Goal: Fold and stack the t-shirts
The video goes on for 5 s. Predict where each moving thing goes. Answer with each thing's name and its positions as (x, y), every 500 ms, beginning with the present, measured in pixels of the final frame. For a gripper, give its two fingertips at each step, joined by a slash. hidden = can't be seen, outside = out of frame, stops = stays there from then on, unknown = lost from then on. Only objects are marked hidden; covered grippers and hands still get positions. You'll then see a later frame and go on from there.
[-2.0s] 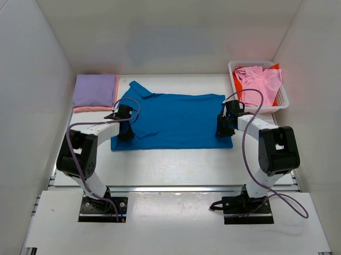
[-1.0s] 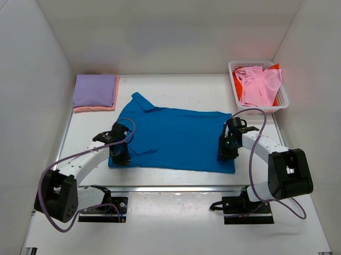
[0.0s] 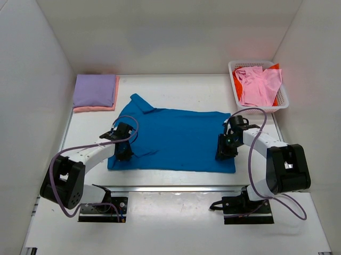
robot's left gripper: (129, 159)/(129, 159) (124, 157)/(130, 156) (121, 117)/(130, 114) (120, 103)/(129, 101) (118, 107)/(127, 105) (121, 107)/(127, 106) (121, 109)/(127, 107) (121, 103)/(127, 101) (124, 106)/(129, 105) (125, 110)/(129, 109) (127, 110)/(127, 110)
robot's right gripper: (217, 158)/(220, 158) (217, 154)/(220, 155) (211, 124)/(225, 125) (212, 118)/(224, 119) (212, 119)/(224, 120) (211, 117)/(223, 119) (210, 117)/(222, 118) (210, 117)/(222, 119) (211, 117)/(222, 119) (211, 111)/(223, 114) (212, 113)/(222, 115)

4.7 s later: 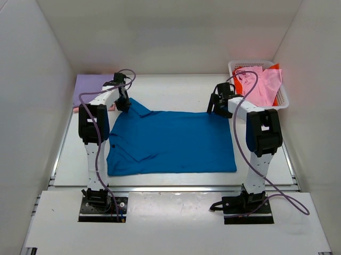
blue t-shirt: (171, 141) (171, 141) (171, 141) (171, 141) (171, 141) (172, 147) (172, 152) stops
robot's left gripper: (127, 110)/(127, 110) (127, 110)/(127, 110) (127, 110)/(127, 110) (127, 110)/(127, 110) (126, 108)/(126, 108) (118, 124)/(118, 124) (117, 136)/(117, 136) (117, 144)/(118, 144) (113, 140)/(118, 138) (119, 137)/(123, 135) (117, 137)/(122, 134)
robot's right gripper: (211, 113)/(223, 116) (212, 112)/(221, 115) (214, 110)/(219, 111) (216, 112)/(216, 112) (219, 107)/(219, 107) (221, 119)/(221, 119) (222, 133)/(222, 133) (222, 141)/(222, 141) (223, 142)/(224, 142) (200, 139)/(201, 139) (186, 144)/(186, 144)

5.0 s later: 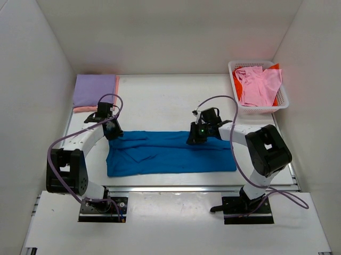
blue t-shirt: (172, 152) (171, 153) (168, 154) (171, 150) (175, 141) (170, 137) (165, 136) (165, 136) (165, 136) (165, 136) (166, 139)
robot's left gripper: (117, 137)/(122, 134) (115, 139)/(120, 136) (120, 151)/(125, 149) (129, 147)/(134, 145) (159, 108)/(162, 107) (168, 100)/(172, 99) (154, 85)/(159, 83) (149, 108)/(156, 107) (142, 171)/(149, 170) (146, 182)/(154, 181) (152, 186)/(152, 186)
robot's right gripper: (186, 144)/(186, 144) (169, 153)/(169, 153) (177, 143)/(179, 143) (211, 140)/(211, 140) (195, 160)/(195, 160) (174, 166)/(174, 166) (173, 164)/(173, 164) (184, 146)/(191, 145) (194, 176)/(199, 176) (189, 178)/(191, 178) (190, 188)/(190, 188)

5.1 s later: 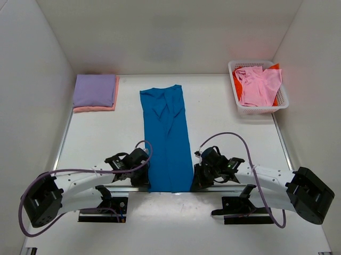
blue t-shirt: (167, 140) (165, 130) (164, 122) (164, 122) (164, 122) (164, 120) (163, 115) (161, 127) (162, 123) (164, 118) (164, 118)
robot's left gripper: (151, 187)/(151, 187) (145, 156)/(145, 156) (145, 131)/(145, 131) (137, 125)/(142, 121) (138, 158)/(144, 154) (146, 152)/(147, 151) (145, 141)/(145, 141) (141, 170)/(141, 170) (143, 150)/(143, 150) (139, 103)/(145, 98) (135, 119)/(145, 114)
robot's right gripper: (191, 190)/(191, 190) (188, 156)/(188, 156) (185, 129)/(185, 129) (184, 118)/(189, 119) (190, 151)/(195, 152) (185, 152)/(185, 152) (185, 138)/(185, 138) (187, 170)/(187, 170) (187, 154)/(187, 154) (185, 95)/(190, 97) (192, 109)/(196, 110)

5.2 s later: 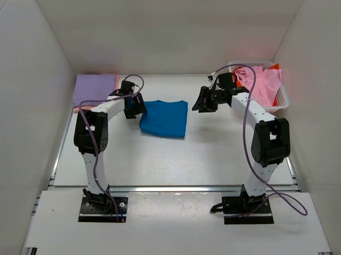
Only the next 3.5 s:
blue t-shirt: (164, 118) (162, 118) (153, 116) (130, 104) (108, 92) (102, 87) (100, 91) (100, 92)
robot's left gripper: (136, 116)/(147, 112) (144, 117)/(150, 116) (136, 106)/(137, 106) (116, 79)/(117, 79) (93, 76)/(94, 76) (85, 70)/(87, 70) (69, 73)/(85, 67) (114, 102)/(132, 100)
robot's right gripper: (193, 109)/(198, 110) (198, 106)/(202, 107) (199, 108)/(202, 109) (192, 112)/(194, 113) (188, 115)/(190, 116) (182, 121)/(184, 122) (183, 117)/(185, 117) (203, 128)/(206, 129)

